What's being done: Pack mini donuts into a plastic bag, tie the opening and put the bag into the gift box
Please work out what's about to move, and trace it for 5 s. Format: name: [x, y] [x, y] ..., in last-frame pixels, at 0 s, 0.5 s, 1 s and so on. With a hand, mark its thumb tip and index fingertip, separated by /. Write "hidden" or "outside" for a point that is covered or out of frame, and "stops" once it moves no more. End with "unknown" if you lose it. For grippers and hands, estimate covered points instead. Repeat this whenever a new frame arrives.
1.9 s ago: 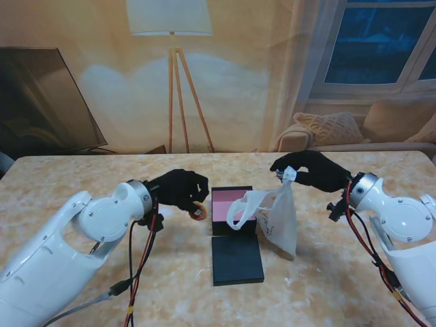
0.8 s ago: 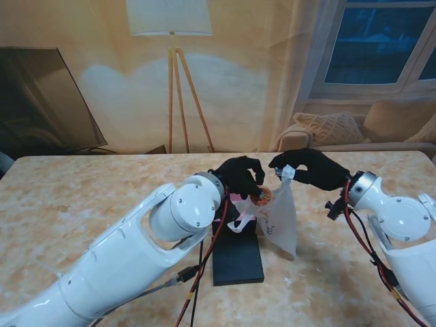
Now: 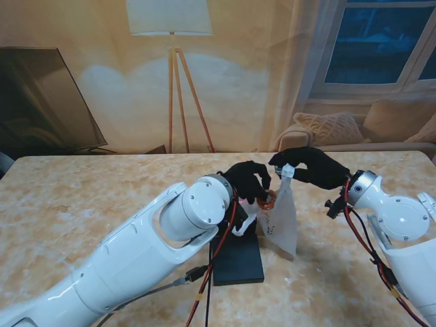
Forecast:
left hand: [269, 199]/[266, 188] [272, 200]/[270, 189] [271, 199]/[270, 188] [269, 202]/[268, 193] [265, 198]/[264, 189] [260, 192]/[259, 183] [255, 185]/[253, 176] [237, 228]/[254, 209] [232, 238]/[246, 217] [234, 257]/[253, 235] [238, 265]/[258, 243]
right hand: [277, 170]/[269, 163] [276, 170]/[268, 163] [275, 166]/[268, 159] [276, 164]/[269, 158] [278, 163]/[271, 158] [280, 162]/[273, 159] stops

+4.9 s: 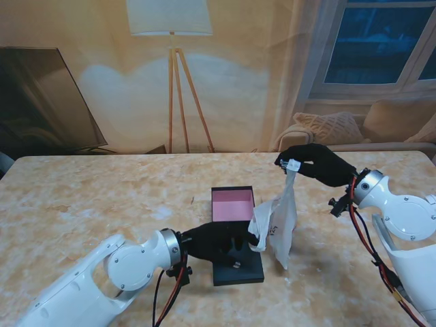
left hand: [238, 265]/[258, 243] [241, 264]/[263, 240] [248, 269]/[268, 246] [248, 270]/[256, 250] [247, 264]/[247, 247] [244, 253]/[241, 238] [245, 234]/[243, 220] [251, 219]/[246, 204] [250, 213]/[249, 199] [249, 214]/[253, 204] [247, 214]/[257, 208]
right hand: [282, 163]/[276, 163] [283, 163]/[277, 163] [283, 163]/[277, 163] [282, 164]/[277, 165] [283, 164]/[278, 165] [283, 164]/[279, 165] [289, 165]/[290, 161] [293, 178]/[294, 172] [293, 174]/[294, 168] [289, 173]/[290, 167] [284, 172]/[286, 166]

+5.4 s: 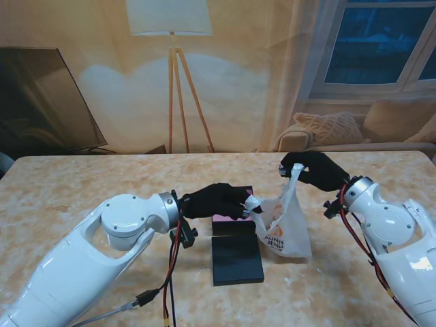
left hand: [246, 214]/[260, 211] [238, 211]/[260, 206] [239, 207]/[253, 210] [244, 209]/[256, 209] [248, 212]/[260, 207] [247, 215]/[263, 209] [252, 214]/[266, 209] [256, 216]/[267, 210] [255, 223]/[266, 216] [255, 228]/[273, 226] [255, 231]/[279, 224]
right hand: [281, 171]/[283, 166] [281, 171]/[282, 166] [280, 170]/[281, 165] [276, 168]/[277, 163] [274, 166]/[275, 161] [278, 161]/[280, 155] [281, 163]/[283, 158] [279, 169]/[280, 162] [273, 168]/[274, 162] [273, 166]/[275, 161] [275, 165]/[277, 160]

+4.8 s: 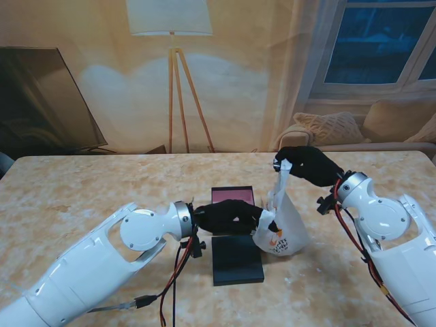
left hand: [255, 231]/[277, 230] [255, 230]/[282, 215] [255, 217]/[277, 198] [255, 213]/[275, 198] [253, 205]/[270, 197] [255, 207]/[271, 196] [254, 207]/[270, 195] [254, 204]/[268, 193] [255, 201]/[264, 189] [253, 202]/[265, 190] [252, 205]/[268, 191]
right hand: [275, 166]/[277, 160] [276, 165]/[277, 159] [279, 170]/[281, 164] [282, 168]/[283, 162] [275, 169]/[276, 163] [270, 168]/[271, 162] [267, 166]/[268, 161] [265, 166]/[266, 161] [263, 166]/[264, 160] [260, 168]/[262, 162] [259, 169]/[260, 163]

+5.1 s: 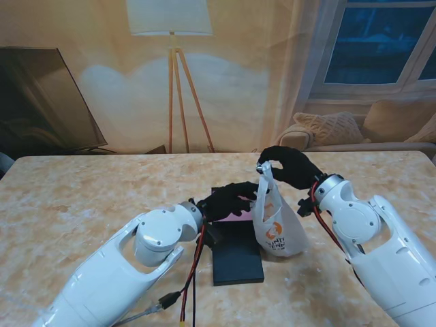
left hand: [252, 206]/[268, 191] [252, 205]/[268, 188] [255, 205]/[267, 184] [256, 209]/[270, 187] [257, 210]/[271, 188] [258, 208]/[273, 187] [261, 207]/[272, 187] [263, 207]/[272, 187] [266, 207]/[271, 187] [269, 207]/[271, 188] [270, 205]/[271, 187]

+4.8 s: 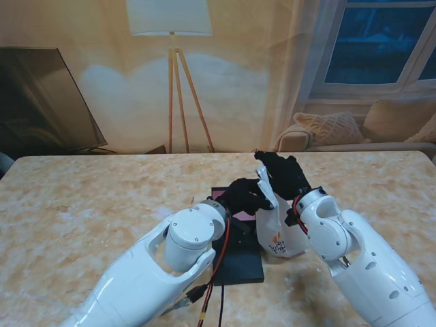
left hand: [271, 206]/[270, 187] [269, 203]/[272, 186] [267, 203]/[272, 186] [262, 204]/[267, 186] [258, 209]/[263, 188] stops
right hand: [260, 173]/[256, 156] [264, 178]/[260, 160] [268, 180]/[263, 165] [270, 179]/[266, 167] [273, 181]/[269, 169] [274, 183]/[268, 170] [278, 185]/[277, 159] [285, 195]/[281, 177] [282, 204]/[279, 190] [275, 205]/[270, 185] [271, 202]/[268, 177]

